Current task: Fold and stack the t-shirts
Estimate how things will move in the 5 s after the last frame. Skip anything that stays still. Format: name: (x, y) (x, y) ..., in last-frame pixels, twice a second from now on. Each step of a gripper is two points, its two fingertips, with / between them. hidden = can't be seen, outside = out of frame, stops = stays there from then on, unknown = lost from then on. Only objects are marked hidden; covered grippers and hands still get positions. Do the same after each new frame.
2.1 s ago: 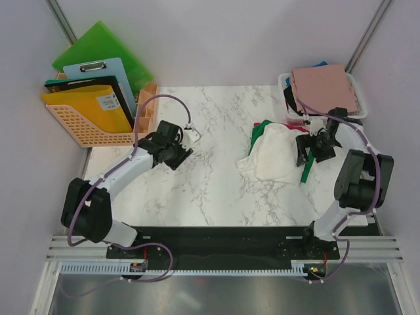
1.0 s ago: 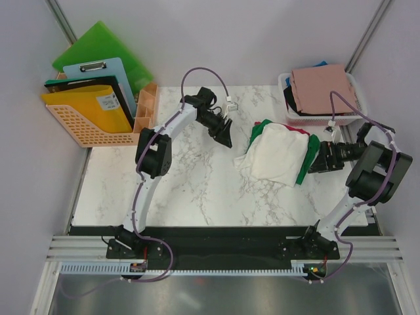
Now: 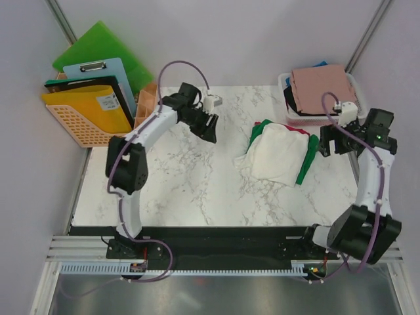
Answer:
white t-shirt: (275, 155) (268, 154) (243, 171) (224, 190) (221, 183) (219, 179) stops
green t-shirt: (283, 147) (280, 146) (252, 159) (230, 175) (225, 169) (223, 165) stops
red t-shirt: (282, 138) (277, 136) (247, 150) (223, 166) (219, 161) (217, 157) stops
robot's left gripper: (209, 137)/(216, 142) (169, 129)/(169, 129) (159, 133)/(159, 133) (158, 137)/(158, 137) (161, 146)/(161, 146) (160, 147)/(161, 148) (174, 167)/(185, 171) (187, 173)/(195, 171) (187, 175)/(196, 174) (192, 173)/(196, 171) (195, 171)/(195, 171)
robot's right gripper: (317, 147)/(336, 141) (288, 146)/(288, 146) (248, 153)/(248, 153) (233, 178)/(233, 178) (230, 173)/(230, 173) (227, 164)/(227, 163) (247, 154)/(261, 137) (258, 169)/(268, 165) (254, 174)/(260, 176) (248, 178)/(250, 182) (248, 182)/(248, 182)

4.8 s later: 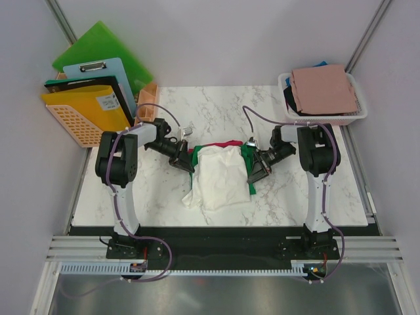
robot's left gripper: (194, 171)/(194, 171) (196, 171)/(196, 171) (189, 177)/(193, 176) (179, 171)/(185, 170) (189, 167)/(195, 166) (199, 170)/(199, 170) (198, 174)/(198, 174) (198, 176)/(198, 176) (197, 172)/(197, 172) (198, 164)/(198, 164) (196, 165)/(197, 165)
robot's right gripper: (248, 182)/(248, 182) (248, 182)/(248, 182) (247, 181)/(247, 181) (247, 182)/(247, 182) (247, 182)/(247, 183) (247, 183)/(247, 183) (253, 179)/(254, 180) (253, 181)/(253, 181) (250, 180)/(250, 180) (249, 173)/(249, 173) (246, 172)/(248, 171)

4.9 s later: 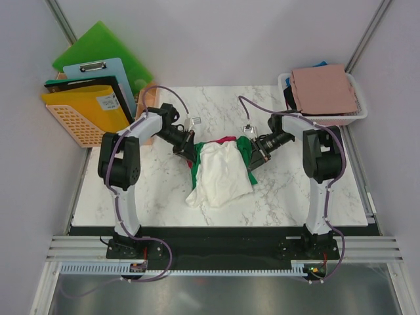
white t-shirt: (220, 175) (220, 175) (220, 175) (220, 175) (220, 175) (221, 173) (244, 166) (275, 165) (306, 163) (321, 160) (323, 157)
green t-shirt: (223, 161) (222, 161) (222, 161) (222, 161) (221, 161) (222, 160) (248, 154) (280, 154) (311, 154) (327, 152) (331, 150)
red t-shirt: (217, 154) (215, 154) (215, 154) (215, 154) (215, 153) (216, 152) (238, 145) hidden hidden hidden hidden
robot's left gripper: (197, 163)/(197, 163) (183, 165)/(187, 166) (158, 158)/(165, 161) (140, 151)/(158, 158) (140, 156)/(158, 163) (140, 158)/(158, 165) (141, 159)/(159, 166) (143, 160)/(160, 166) (145, 161)/(162, 167) stops
robot's right gripper: (247, 170)/(247, 170) (252, 177)/(255, 175) (261, 173)/(269, 162) (227, 150)/(241, 136) (212, 165)/(224, 148) (210, 168)/(223, 154) (244, 157)/(260, 148) (289, 160)/(307, 155) (319, 155)/(338, 154) (320, 150)/(340, 152) (329, 148)/(351, 153)

